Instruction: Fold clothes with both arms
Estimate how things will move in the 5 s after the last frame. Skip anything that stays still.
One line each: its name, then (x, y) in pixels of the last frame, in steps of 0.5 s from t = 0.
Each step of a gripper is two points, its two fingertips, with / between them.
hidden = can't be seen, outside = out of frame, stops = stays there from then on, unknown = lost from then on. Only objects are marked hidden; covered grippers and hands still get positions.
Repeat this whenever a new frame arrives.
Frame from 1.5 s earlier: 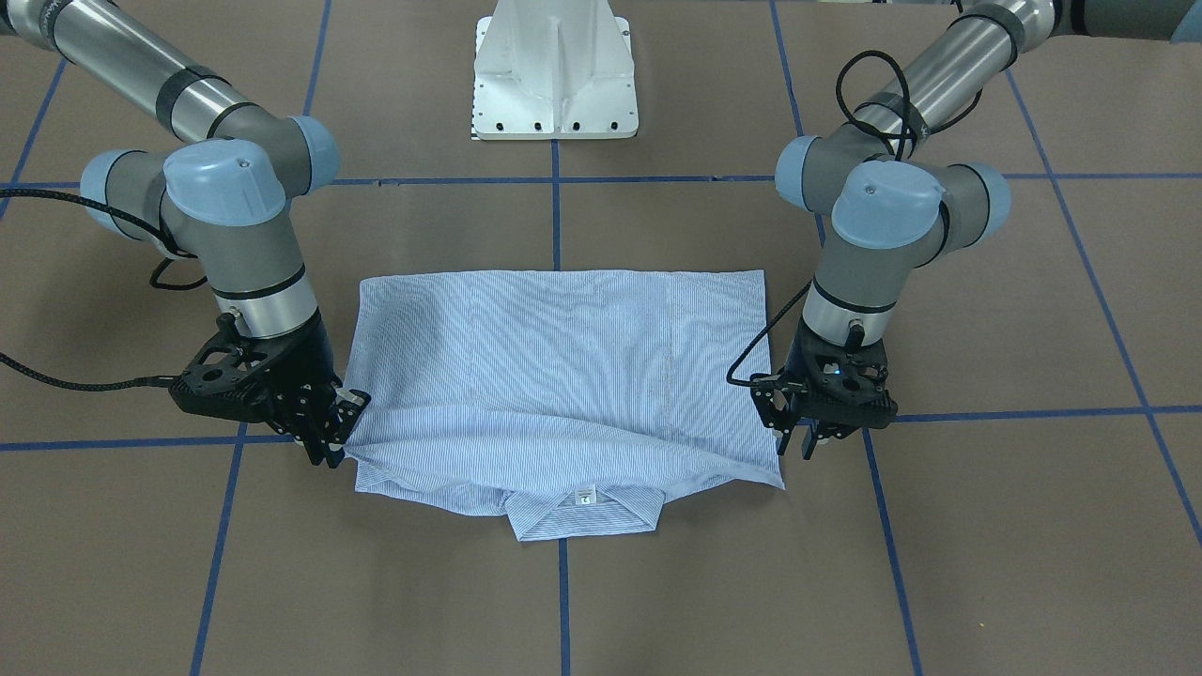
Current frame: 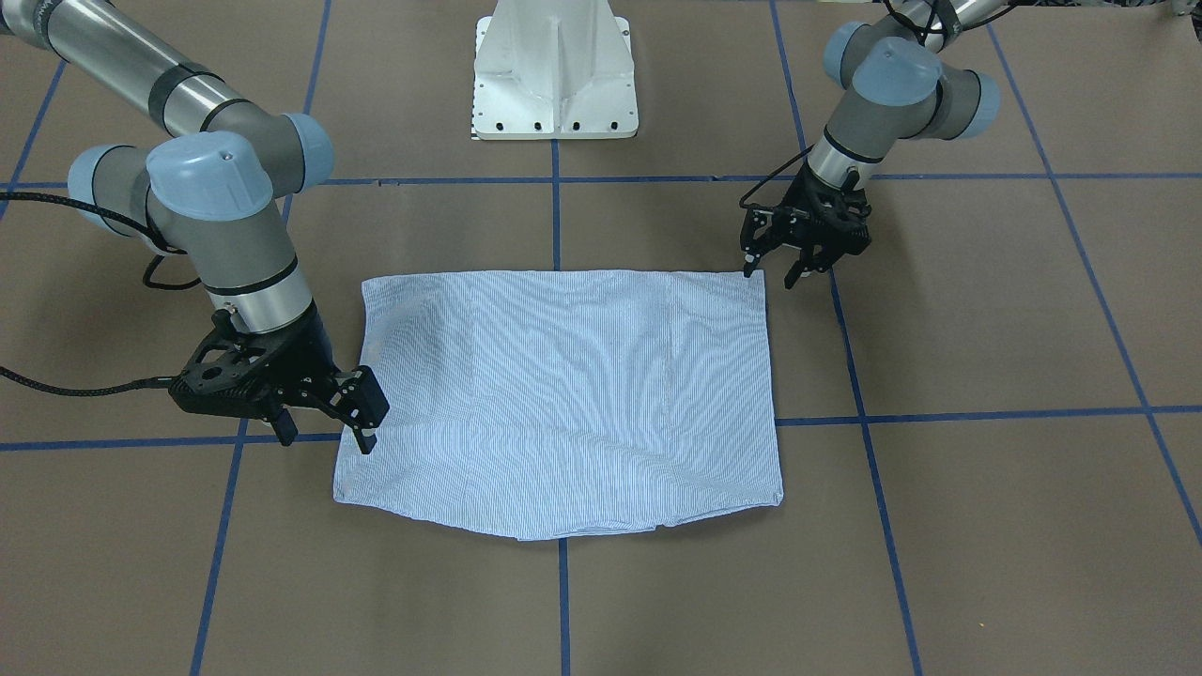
robot's left gripper: (790, 286)/(744, 273) (773, 284)/(742, 275) (761, 278)/(732, 268) (744, 273)/(737, 270) (760, 287)/(760, 287) (793, 304)/(762, 295) (796, 306)/(758, 295) (786, 300)/(748, 289) (769, 290)/(735, 280) (756, 282)/(726, 272) (740, 280)/(739, 280)
robot's right gripper: (368, 448)/(295, 441) (371, 447)/(298, 439) (372, 446)/(300, 438) (376, 443)/(303, 436) (385, 436)/(311, 432) (391, 429)/(317, 426) (394, 426)/(320, 424) stops

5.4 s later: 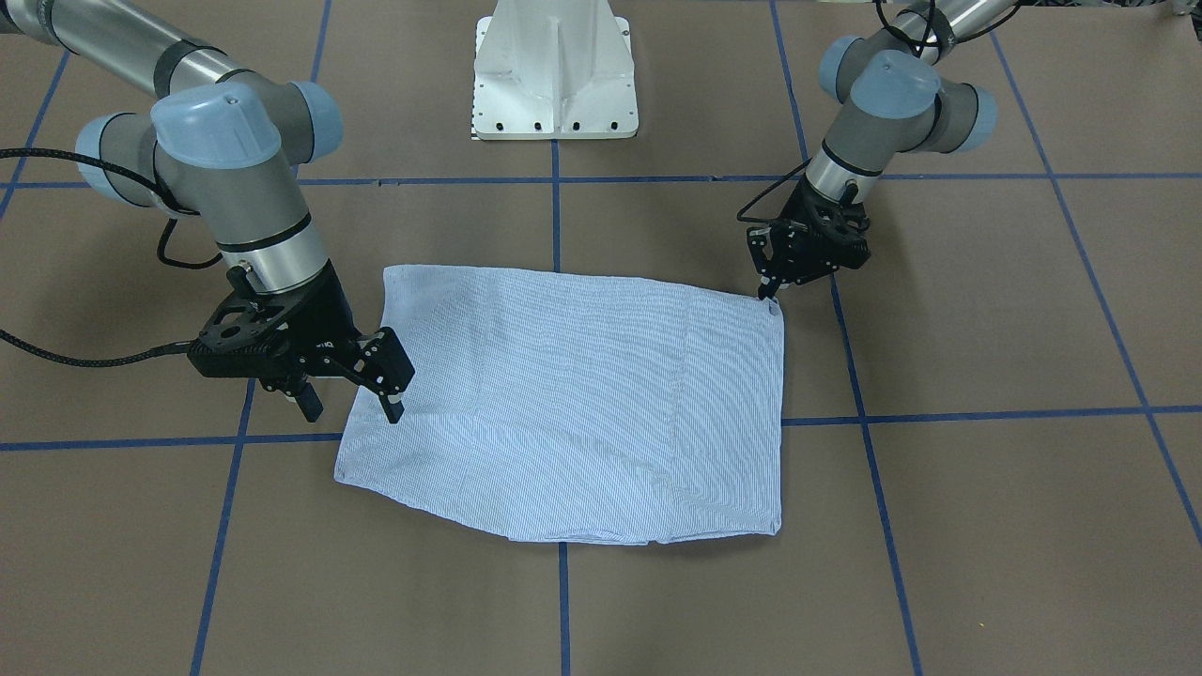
light blue striped shirt: (569, 407) (622, 433) (658, 454) (658, 463) stops
robot's left gripper: (765, 299)/(764, 299) (860, 388)/(859, 388) (869, 523)/(869, 522) (844, 556)/(830, 553) (891, 503)/(823, 481) (904, 492)/(830, 467) stops
robot's right gripper: (395, 418)/(321, 417) (401, 415)/(327, 415) (412, 408)/(338, 408) (444, 386)/(372, 388) (492, 364)/(425, 356) (523, 336)/(464, 317) (532, 337)/(483, 316) (528, 349)/(489, 329) (519, 350)/(480, 329) (519, 348)/(486, 331) (510, 342)/(506, 340)

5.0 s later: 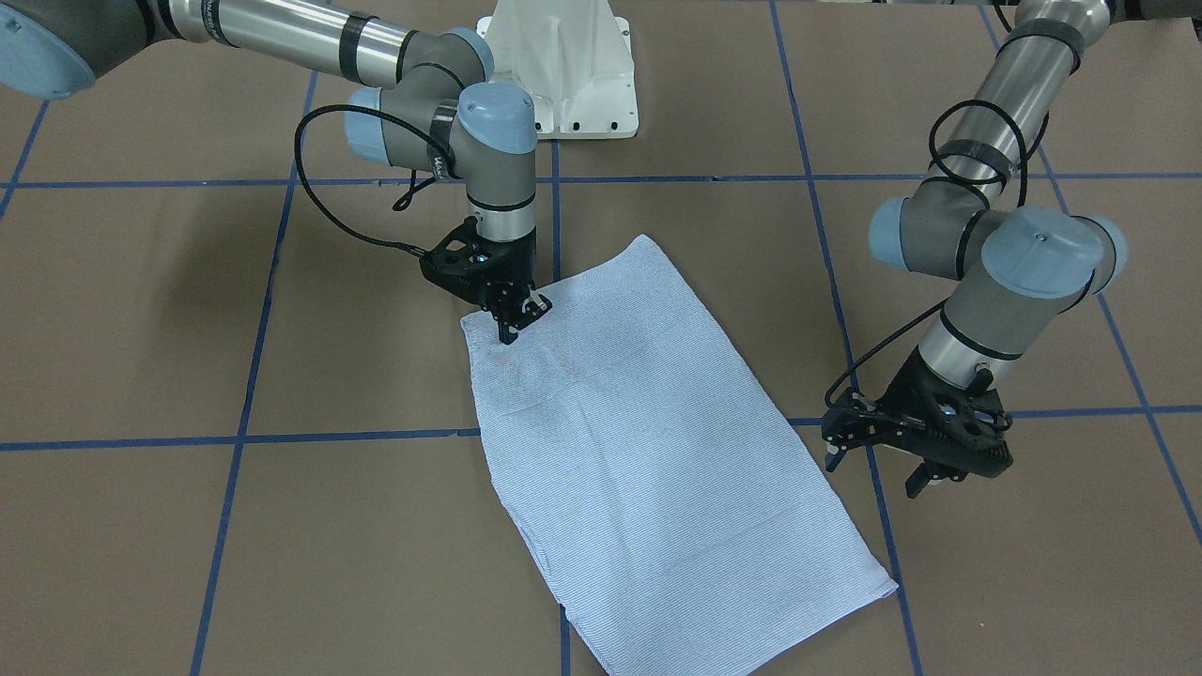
robot's left gripper: (905, 492)/(831, 467) (907, 491)/(833, 466) (907, 490)/(833, 466) (908, 490)/(833, 465) (907, 490)/(833, 465) (907, 490)/(833, 466) (907, 490)/(833, 466) (905, 487)/(831, 462) (881, 388)/(813, 367) (776, 281)/(729, 275) (719, 269)/(697, 273)
robot's right gripper: (510, 342)/(506, 340) (510, 339)/(510, 339) (502, 350)/(485, 342) (515, 352)/(463, 328) (522, 348)/(470, 324) (522, 349)/(477, 326) (516, 346)/(497, 335) (519, 339)/(516, 337) stops

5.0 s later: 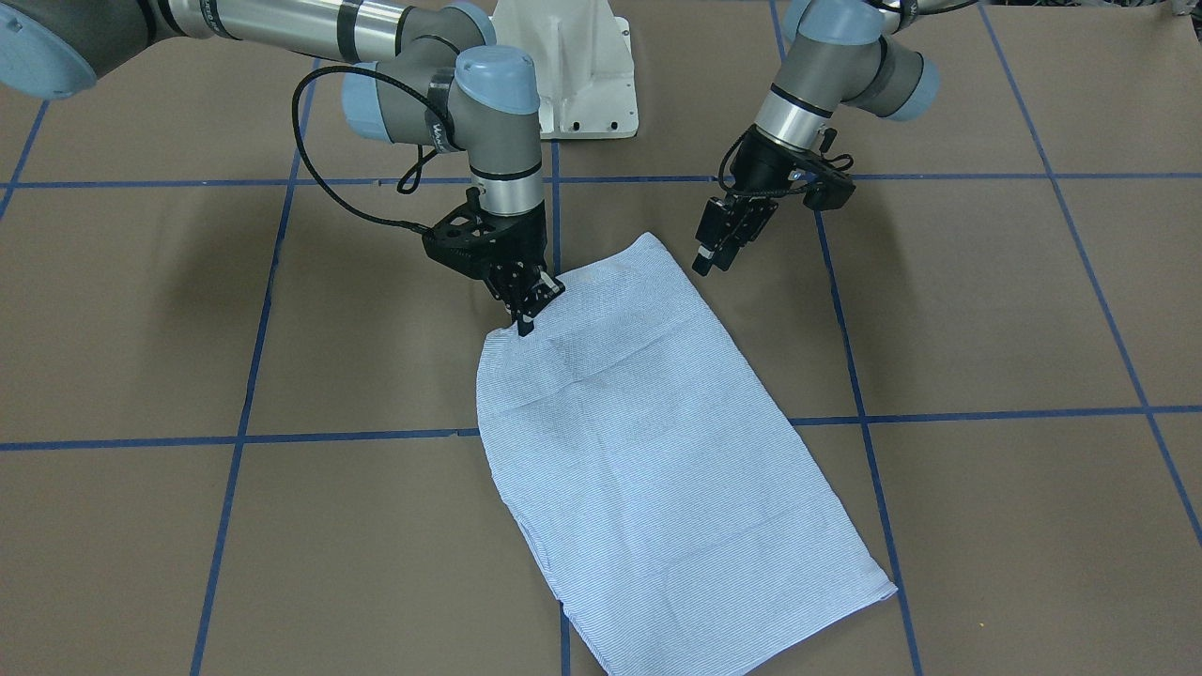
light blue striped shirt: (659, 471) (659, 471) (659, 471) (659, 471) (659, 471) (617, 407) (568, 331) (538, 291) (544, 317) (547, 338) (547, 357)
robot's left gripper: (720, 269)/(698, 273) (685, 253)/(666, 258) (667, 237)/(647, 242) (660, 240)/(640, 244) (652, 245)/(638, 248) (634, 235)/(633, 235) (612, 161)/(611, 161) (629, 110)/(629, 110) (650, 174)/(649, 174) (663, 265)/(662, 265) (664, 370)/(663, 370)
robot's right gripper: (524, 333)/(522, 332) (524, 334)/(521, 332) (521, 330)/(518, 329) (519, 328)/(517, 327) (519, 327)/(516, 326) (496, 309)/(493, 308) (480, 200)/(478, 199) (454, 125)/(451, 124) (477, 196)/(474, 195) (474, 276)/(471, 275) (494, 349)/(492, 348)

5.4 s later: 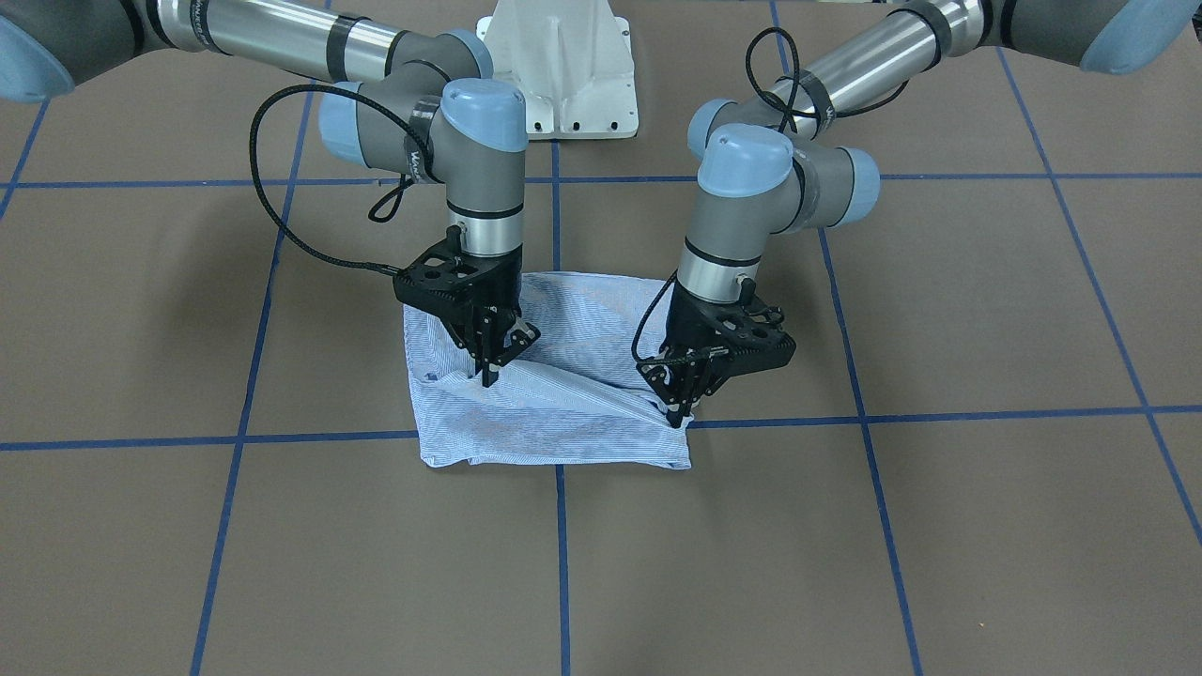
robot's left gripper: (676, 423)/(675, 423) (673, 438)/(671, 438) (752, 400)/(694, 393) (966, 332)/(877, 313) outside outside outside outside stops
robot's right gripper: (487, 383)/(485, 382) (489, 407)/(474, 402) (470, 420)/(397, 414) (194, 398)/(93, 412) outside outside outside stops

